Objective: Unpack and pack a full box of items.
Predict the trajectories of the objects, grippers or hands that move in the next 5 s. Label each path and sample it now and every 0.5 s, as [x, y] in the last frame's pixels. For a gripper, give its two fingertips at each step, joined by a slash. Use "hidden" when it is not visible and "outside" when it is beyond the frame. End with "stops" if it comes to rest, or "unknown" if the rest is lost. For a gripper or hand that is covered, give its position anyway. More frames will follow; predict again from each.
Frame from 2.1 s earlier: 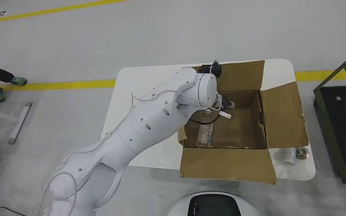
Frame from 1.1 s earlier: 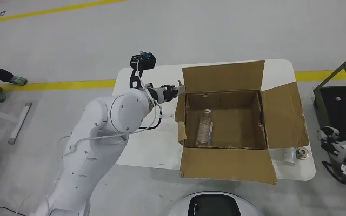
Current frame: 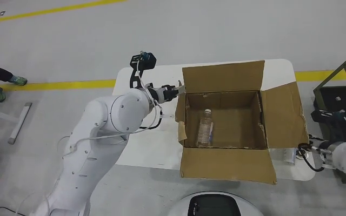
white spray bottle: [289, 151] [289, 151] [289, 151] [287, 150] [287, 150] [291, 147] [294, 144] [295, 137] [283, 116] [257, 110] [227, 120]
robot's left gripper: [150, 90]/[186, 88] [150, 90]/[186, 88] [150, 90]/[186, 88] [150, 90]/[186, 88] [150, 90]/[186, 88] [150, 90]/[186, 88] [150, 90]/[186, 88] [150, 90]/[186, 88] [146, 89]/[181, 86] [136, 90]/[171, 84] [136, 90]/[171, 84]
robot's right gripper: [300, 140]/[301, 140] [290, 140]/[306, 143] [283, 147]/[299, 150] [280, 148]/[296, 151] [273, 148]/[295, 150] [268, 148]/[296, 150] [273, 150]/[287, 150] [293, 128]/[298, 131] [325, 89]/[328, 92] [238, 113]/[243, 113] [221, 124]/[227, 123]

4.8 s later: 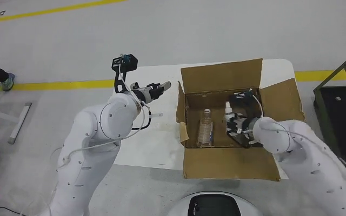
white spray bottle: [230, 118] [224, 123] [222, 125] [220, 127] stops
round metal flange: hidden hidden hidden [301, 153] [301, 153] [301, 153] [301, 153] [300, 152] [304, 140] [310, 124] [292, 117]
robot's right gripper: [225, 121]/[231, 120] [220, 124]/[226, 124] [214, 123]/[232, 122] [283, 87]/[288, 87] outside [319, 154]/[336, 151] [300, 154]/[317, 151] [298, 154]/[313, 151] [296, 154]/[309, 152] [300, 144]/[305, 144] [328, 81]/[332, 82]

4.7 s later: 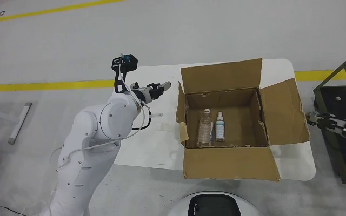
brown cardboard box: [235, 120] [235, 120] [235, 120] [235, 120] [235, 120] [235, 120] [229, 121] [225, 122] stops
round metal flange: [312, 118] [280, 117] [247, 115] [240, 117] [239, 121] [238, 122] [238, 122] hidden hidden hidden hidden
robot's left gripper: [136, 90]/[171, 84] [136, 90]/[171, 84] [136, 90]/[171, 84] [136, 90]/[171, 84] [136, 90]/[171, 84] [136, 90]/[171, 84] [136, 90]/[171, 84] [136, 90]/[171, 84] [132, 93]/[163, 92] [172, 110]/[172, 110] [194, 115]/[195, 115]
robot's right gripper: [311, 118]/[316, 119] [291, 92]/[295, 91] [241, 115]/[245, 113] [237, 119]/[244, 117] [237, 95]/[251, 92] outside [276, 104]/[276, 104] [241, 127]/[241, 127] [271, 91]/[271, 91] [280, 81]/[280, 82] [279, 81]/[279, 81]

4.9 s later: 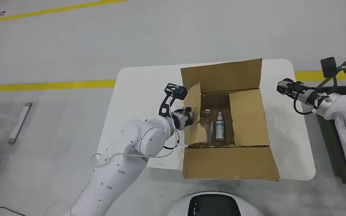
brown cardboard box: [226, 122] [226, 122] [226, 123] [227, 129] [228, 135] [228, 135] [228, 135] [228, 133] [227, 124] [226, 122] [225, 122]
robot's left gripper: [191, 113]/[191, 113] [201, 118]/[201, 118] [197, 116]/[198, 117] [165, 110]/[194, 120] [151, 110]/[182, 118] [152, 110]/[183, 121] [136, 137]/[163, 156] [155, 144]/[177, 172] [164, 128]/[188, 155] [162, 113]/[190, 133] [160, 114]/[188, 131]
robot's right gripper: [278, 82]/[278, 82] [276, 61]/[276, 61] [255, 55]/[255, 55] [257, 60]/[257, 60] [248, 84]/[248, 84] [240, 94]/[240, 94] [237, 95]/[238, 95] [237, 95]/[237, 95] [238, 92]/[238, 92] [244, 79]/[244, 79] [230, 96]/[230, 96]

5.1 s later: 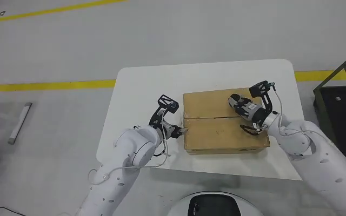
clear tape strip: hidden hidden hidden [172, 129] [174, 125] [175, 121] [176, 114] [182, 111] [190, 111] [196, 112] [202, 112]
robot's left gripper: [160, 114]/[188, 131] [152, 112]/[181, 129] [145, 122]/[174, 135] [147, 123]/[173, 138] [156, 115]/[183, 130] [152, 109]/[182, 120] [154, 106]/[184, 116] [160, 98]/[191, 110] [172, 95]/[203, 111] [181, 87]/[212, 106] [194, 87]/[223, 108]
robot's right gripper: [228, 99]/[228, 98] [225, 100]/[225, 100] [224, 102]/[225, 102] [225, 104]/[225, 104] [223, 105]/[223, 105] [222, 105]/[222, 105] [221, 104]/[221, 104] [223, 102]/[223, 102] [247, 77]/[247, 77] [278, 71]/[279, 71] [290, 76]/[291, 76]

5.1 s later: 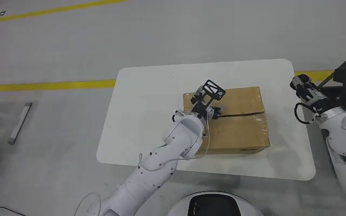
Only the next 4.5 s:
clear tape strip: [203, 112] [210, 113] [217, 114] [219, 115] stops
robot's left gripper: [197, 87]/[226, 109] [211, 86]/[239, 108] [224, 85]/[253, 110] [196, 81]/[228, 99] [133, 106]/[169, 113] [117, 120]/[153, 124] stops
robot's right gripper: [293, 77]/[293, 77] [307, 80]/[307, 80] [316, 81]/[317, 81] [302, 79]/[302, 79] [243, 96]/[243, 96] [233, 98]/[233, 98] [194, 115]/[195, 115] [201, 115]/[201, 115] [212, 112]/[212, 112] [220, 109]/[220, 109]

